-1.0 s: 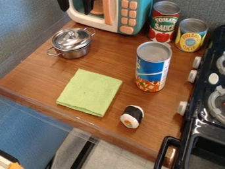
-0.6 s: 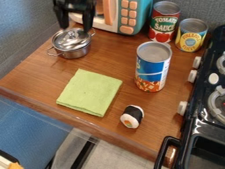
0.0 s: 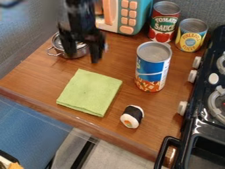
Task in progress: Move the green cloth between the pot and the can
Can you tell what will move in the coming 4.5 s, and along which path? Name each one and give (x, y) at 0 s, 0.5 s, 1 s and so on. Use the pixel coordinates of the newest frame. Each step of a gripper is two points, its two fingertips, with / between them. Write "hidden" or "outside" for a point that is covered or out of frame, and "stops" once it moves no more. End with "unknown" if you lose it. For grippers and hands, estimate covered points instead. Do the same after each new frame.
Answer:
green cloth: (90, 92) (91, 91) (97, 83) (102, 76) (102, 76) (102, 76) (102, 76) (110, 66) (117, 58) (117, 59)
black gripper: (71, 58)/(95, 63) (79, 87)/(103, 93) (86, 80)/(109, 85) (106, 59)/(129, 63) (110, 56)/(132, 60) (99, 58)/(121, 64) (89, 72)/(110, 79) (97, 63)/(118, 68) (105, 56)/(126, 58) (105, 56)/(127, 59)

